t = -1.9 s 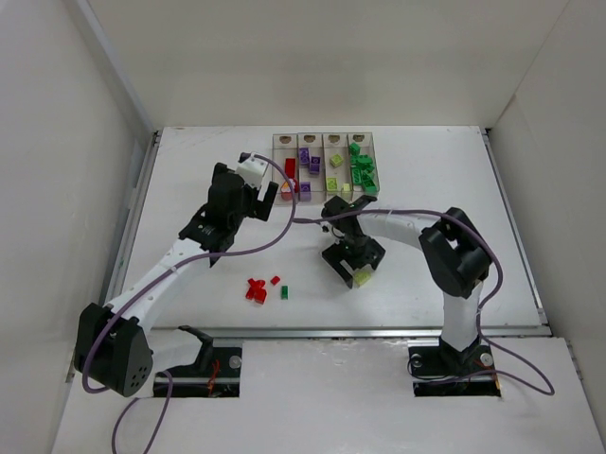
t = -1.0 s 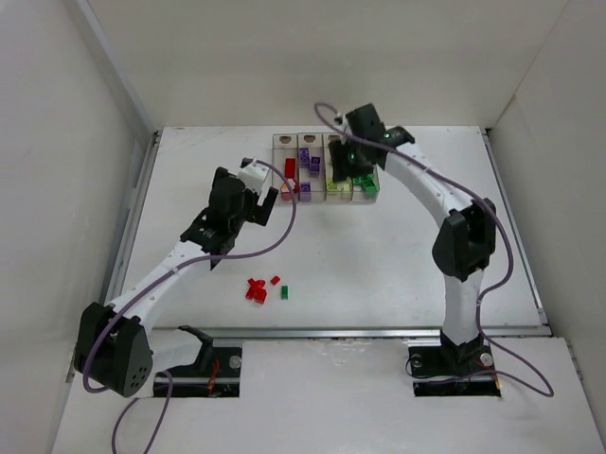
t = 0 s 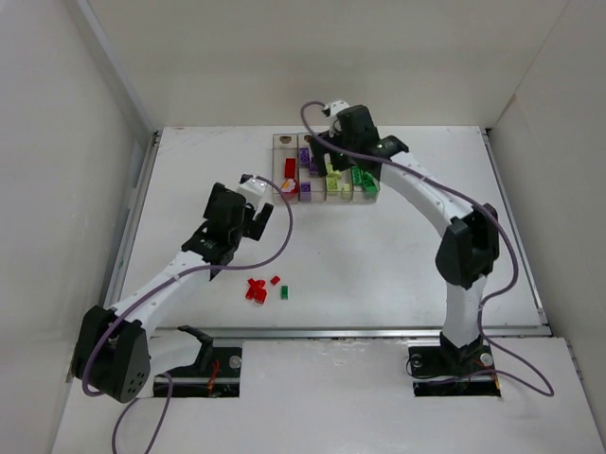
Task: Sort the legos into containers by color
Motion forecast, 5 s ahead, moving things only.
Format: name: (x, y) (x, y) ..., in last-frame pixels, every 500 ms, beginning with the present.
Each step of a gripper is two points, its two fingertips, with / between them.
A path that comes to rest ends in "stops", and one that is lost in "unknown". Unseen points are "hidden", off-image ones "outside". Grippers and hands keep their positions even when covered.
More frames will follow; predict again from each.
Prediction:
small dark green brick: (284, 292) (284, 292) (284, 293) (286, 294) hidden hidden hidden hidden (358, 187) hidden (358, 187)
robot's left gripper: (221, 203)/(254, 217) (164, 207)/(204, 204) (151, 209)/(193, 204) (150, 213)/(192, 208) (152, 214)/(194, 209) (168, 215)/(208, 219) (226, 241)/(242, 272) (247, 251)/(248, 286) (254, 254)/(248, 290) (241, 236)/(244, 272) (170, 219)/(210, 233)
robot's right gripper: (316, 168)/(343, 157) (292, 255)/(318, 242) (282, 287)/(304, 280) (273, 289)/(294, 283) (289, 295)/(303, 290) (294, 276)/(298, 274) (353, 156)/(357, 156) (354, 167)/(362, 167) (336, 176)/(364, 169) (299, 235)/(321, 216) (274, 285)/(293, 262)

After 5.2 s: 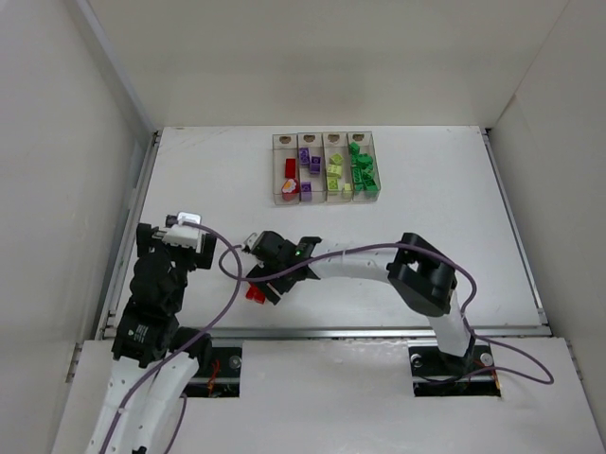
red arch piece: (256, 285) (253, 278) (253, 278) (253, 278) hidden hidden hidden hidden hidden (279, 187) (285, 183)
robot's left gripper: (159, 226)/(203, 234) (158, 229)/(202, 234) (161, 228)/(204, 235) (179, 225)/(219, 237) (230, 246)/(241, 282) (254, 269)/(240, 293) (256, 273)/(246, 286) (254, 273)/(250, 277) (260, 240)/(259, 245) (277, 184)/(278, 190) (284, 187)/(285, 192)
robot's right gripper: (270, 298)/(286, 279) (269, 282)/(275, 276) (274, 274)/(280, 269) (281, 158)/(288, 156) (270, 173)/(297, 166) (293, 157)/(324, 149) (304, 178)/(335, 169) (310, 179)/(340, 170) (312, 175)/(341, 166) (300, 169)/(319, 161) (286, 181)/(300, 173)

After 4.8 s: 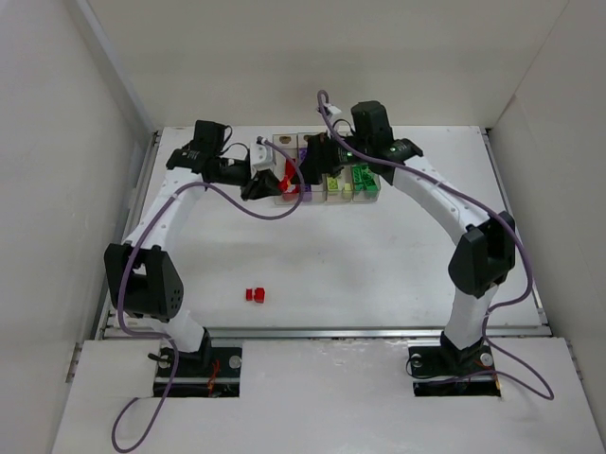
red arch piece: (285, 183) hidden (284, 156) hidden (283, 166) stops
chunky red brick: (259, 295) (259, 295) (259, 295) (259, 295) (259, 295) hidden hidden hidden hidden hidden (281, 181)
robot's left gripper: (282, 186)/(283, 191) (285, 181)/(286, 186) (281, 159)/(284, 163) (280, 151)/(289, 163) (273, 148)/(285, 163) (274, 251)/(259, 280) (274, 279)/(259, 308) (267, 282)/(265, 294) (270, 222)/(272, 231) (281, 157)/(287, 163) (266, 150)/(287, 172)
robot's right gripper: (290, 181)/(304, 172) (280, 181)/(293, 174) (329, 162)/(352, 164) (334, 162)/(359, 162) (335, 159)/(361, 158) (329, 173)/(355, 169) (322, 193)/(349, 186) (324, 191)/(352, 185) (321, 182)/(349, 176) (337, 168)/(366, 165) (341, 167)/(369, 163)

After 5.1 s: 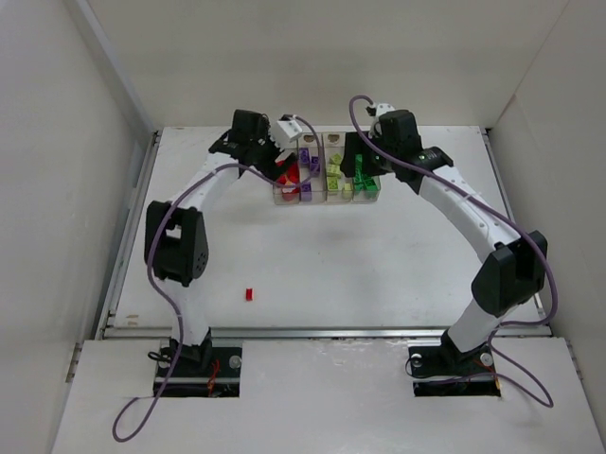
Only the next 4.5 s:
narrow red brick: (249, 294) hidden hidden hidden hidden hidden hidden (283, 174) stops
robot's left gripper: (264, 148)/(283, 173) (247, 272)/(240, 303) (253, 277)/(244, 306) (254, 285)/(250, 298) (261, 279)/(259, 289) (276, 180)/(280, 189) (274, 149)/(293, 171) (194, 117)/(229, 118) (151, 166)/(184, 161) (153, 164)/(186, 158)
robot's right gripper: (341, 167)/(369, 164) (323, 191)/(351, 183) (316, 204)/(344, 195) (322, 199)/(351, 191) (322, 201)/(351, 192) (354, 168)/(384, 168) (371, 160)/(403, 162) (419, 135)/(452, 145) (459, 129)/(489, 147) (461, 131)/(491, 151)

